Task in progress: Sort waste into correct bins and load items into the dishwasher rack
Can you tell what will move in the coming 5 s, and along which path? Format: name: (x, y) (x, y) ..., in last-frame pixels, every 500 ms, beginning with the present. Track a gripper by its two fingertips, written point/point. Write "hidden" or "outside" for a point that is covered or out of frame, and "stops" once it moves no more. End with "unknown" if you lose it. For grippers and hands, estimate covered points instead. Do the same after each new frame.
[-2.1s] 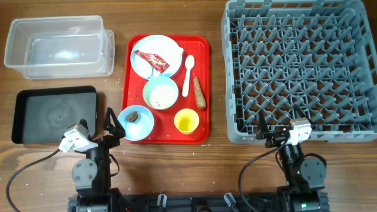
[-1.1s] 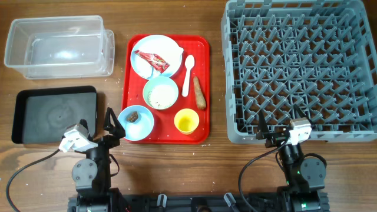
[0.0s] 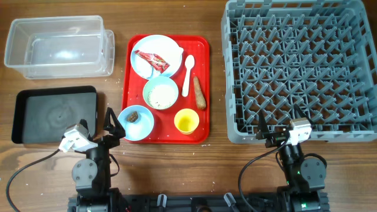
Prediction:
crumpled white napkin: (160, 58) (160, 58) (160, 58) (160, 58) (160, 58) (159, 47) (157, 36) (157, 31) hidden hidden hidden
robot's left gripper: (84, 120)/(109, 109) (80, 116)/(106, 106) (75, 89)/(106, 79) (123, 28)/(153, 24) (140, 50)/(164, 39) (147, 65)/(168, 58) (156, 61)/(156, 61) (98, 7)/(98, 7) (64, 49)/(83, 41) (80, 52)/(109, 40) (133, 63)/(162, 54)
robot's right gripper: (261, 110)/(293, 105) (259, 110)/(292, 104) (259, 88)/(293, 79) (258, 63)/(293, 52) (254, 71)/(286, 63) (252, 73)/(283, 65) (252, 74)/(283, 66) (252, 72)/(283, 64) stops

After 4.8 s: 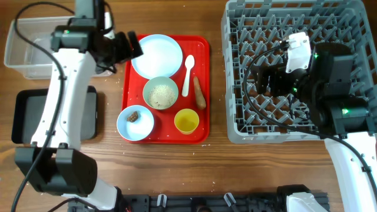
green bowl: (160, 93) (160, 93) (160, 93) (160, 92) (160, 91) (111, 93) (76, 100) (69, 104) (74, 91) (72, 88) (69, 91)
white rice: (161, 97) (161, 97) (161, 96) (161, 96) (161, 95) (111, 95) (75, 102) (68, 114) (75, 119) stops
robot's left gripper: (115, 62)/(143, 50) (147, 70)/(173, 63) (168, 92)/(184, 90) (173, 93)/(181, 92) (176, 88)/(176, 88) (158, 72)/(158, 72) (72, 80)/(72, 80) (69, 93)/(69, 93) (64, 77)/(64, 77) (60, 74)/(60, 74) (56, 77)/(56, 77)

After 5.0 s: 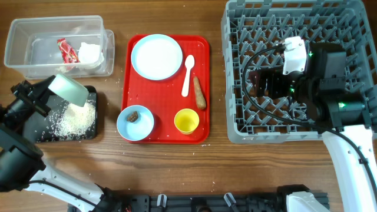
green bowl: (69, 91) (65, 94) (96, 76) (154, 82) (163, 92) (164, 92) (164, 92) (164, 92) (163, 94) stops
light blue bowl: (135, 123) (135, 123) (135, 123) (135, 123) (135, 123) (135, 123) (135, 123) (128, 117) (108, 103) (88, 90) (75, 98)
brown food scrap: (133, 117) (133, 117) (133, 117) (133, 117) hidden hidden (133, 117) hidden hidden (88, 96) (77, 107)
robot's left gripper: (56, 77)/(56, 77) (52, 85)/(52, 85) (99, 61)/(99, 61) (178, 83)/(178, 83) (178, 90)/(184, 91) (151, 94)/(167, 94) (152, 125)/(165, 123) (152, 128)/(153, 128) (150, 108)/(150, 108) (95, 78)/(95, 78) (67, 87)/(67, 87)

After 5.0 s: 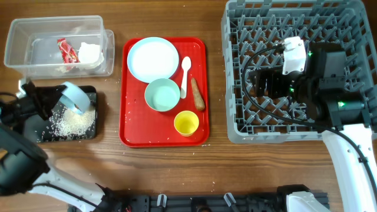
light blue bowl: (75, 98) (81, 101) (76, 98) (68, 97) (78, 94) (134, 104) (131, 120) (134, 125) stops
brown food scrap: (77, 107) (83, 110) hidden hidden (67, 120) hidden (67, 120) stops
robot's left gripper: (67, 87)/(67, 87) (71, 89)/(71, 89) (73, 91)/(73, 91) (53, 91)/(53, 91) (67, 85)/(66, 85) (142, 96)/(142, 96) (149, 117)/(149, 117) (146, 126)/(154, 125) (167, 108)/(179, 107) (171, 116)/(180, 116) (179, 115)/(180, 115)

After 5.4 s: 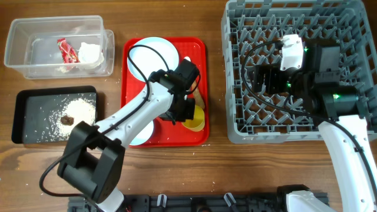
yellow cup: (193, 118) (200, 72) (197, 58) (204, 57) (203, 57) (207, 55) (178, 112) (167, 131) (169, 127) (173, 127) (178, 131)
brown carrot piece: (197, 95) (197, 95) (197, 95) (197, 95) (197, 95) (197, 95) (191, 93) stops
robot's left gripper: (183, 118)/(183, 118) (188, 75)/(189, 75) (184, 60)/(184, 60) (192, 64)/(192, 64) (193, 65)/(193, 65) (194, 66)/(194, 65) (193, 66)/(194, 63) (158, 110)/(168, 104) (145, 122)/(157, 118) (153, 125)/(162, 122) (163, 125)/(168, 122)
robot's right gripper: (249, 71)/(278, 67) (231, 67)/(253, 57) (219, 65)/(225, 46) (206, 71)/(211, 48) (207, 67)/(209, 52) (213, 63)/(216, 50) (230, 57)/(233, 50) (229, 64)/(239, 57) stops

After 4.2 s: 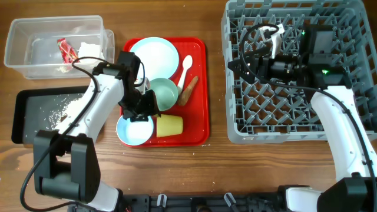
light blue bowl: (135, 127) (138, 127) (140, 127) stops
yellow cup: (169, 125) (175, 129) (181, 132) (186, 135) (188, 136) (187, 127) (184, 103) (185, 85) (185, 75) (184, 72) (184, 69)
robot's left gripper: (149, 119)/(160, 116) (157, 126)/(164, 122) (163, 126)/(171, 122) (176, 132)/(182, 130) (187, 123)/(188, 123) (186, 124)/(186, 124) (182, 90)/(182, 90) (173, 69)/(173, 69) (173, 66)/(173, 66) (172, 64)/(172, 64) (171, 62)/(171, 61)
robot's right gripper: (229, 65)/(241, 58) (229, 65)/(241, 58) (229, 65)/(241, 57) (229, 65)/(241, 58) (229, 66)/(241, 58) (229, 65)/(241, 58) (223, 61)/(235, 56) (214, 67)/(222, 58) (196, 79)/(202, 61) (185, 80)/(190, 66) (186, 77)/(190, 66)

